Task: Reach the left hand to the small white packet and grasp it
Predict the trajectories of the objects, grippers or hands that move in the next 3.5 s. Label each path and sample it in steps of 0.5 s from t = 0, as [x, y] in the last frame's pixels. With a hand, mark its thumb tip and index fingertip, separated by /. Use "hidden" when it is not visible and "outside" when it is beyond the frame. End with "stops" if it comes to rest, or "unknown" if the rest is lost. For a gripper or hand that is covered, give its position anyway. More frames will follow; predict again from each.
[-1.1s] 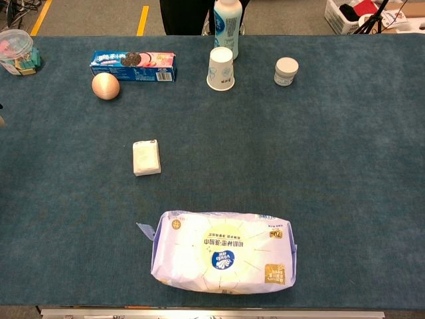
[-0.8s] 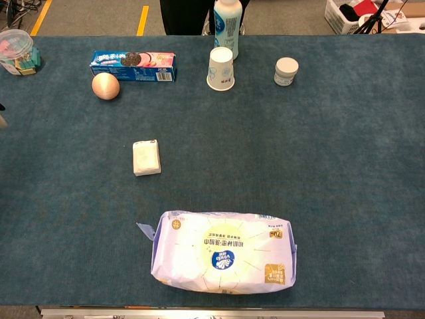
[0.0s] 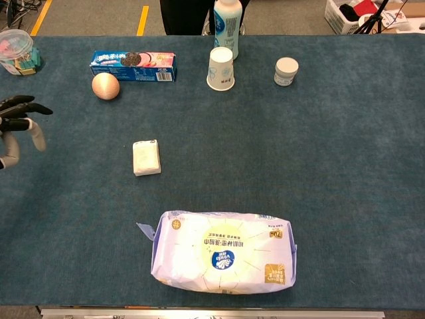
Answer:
left robot hand: [7, 135]/[42, 148] [79, 159]/[111, 167] [108, 168]/[144, 161] [112, 170]/[149, 157] [112, 171]/[147, 162] [113, 169]/[152, 151] [112, 167]/[153, 146] [108, 168]/[142, 161]

